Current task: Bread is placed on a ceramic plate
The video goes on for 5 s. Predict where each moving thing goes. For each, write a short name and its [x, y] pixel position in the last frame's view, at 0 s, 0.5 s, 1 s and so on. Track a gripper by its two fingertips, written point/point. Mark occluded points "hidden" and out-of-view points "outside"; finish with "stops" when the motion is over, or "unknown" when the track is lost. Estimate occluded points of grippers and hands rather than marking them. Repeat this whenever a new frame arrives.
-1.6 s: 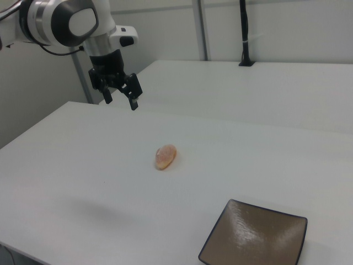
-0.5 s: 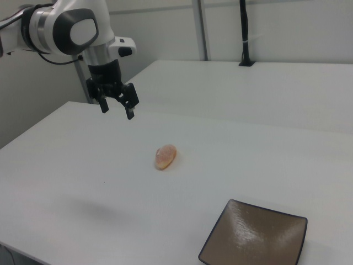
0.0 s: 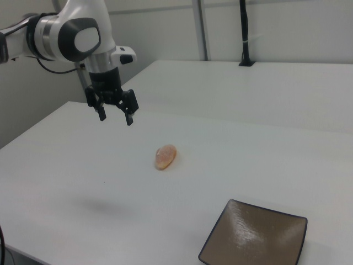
oval bread roll: [165, 157] [165, 157] [165, 157] [165, 157] [165, 157] [166, 157] [167, 157] [168, 157] [169, 157] [159, 148] [151, 138]
gripper: [130, 124]/[105, 120] [141, 126]/[116, 124] [156, 128]/[132, 126] [165, 135]/[142, 134] [169, 145]/[147, 144] [175, 155]/[153, 153] [179, 152]/[158, 151] [178, 154]/[160, 153] [173, 155]/[166, 155] [167, 150]/[162, 150] [150, 133]/[145, 133]

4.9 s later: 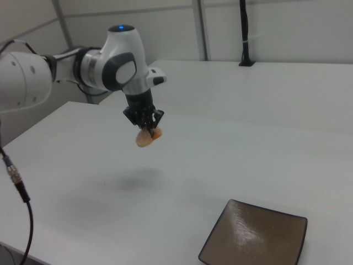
oval bread roll: [148, 136] [163, 146] [177, 156] [197, 170] [234, 200] [246, 217] [246, 229] [246, 241] [247, 243] stops
gripper: [152, 136]/[148, 135] [146, 131]/[141, 129] [169, 143]/[163, 141] [206, 169]/[199, 168] [241, 197]/[233, 197] [256, 224]/[249, 224] [253, 237]/[245, 237] [260, 237]/[236, 236] [264, 231]/[227, 230] [228, 161]/[190, 155] [168, 114]/[137, 105]

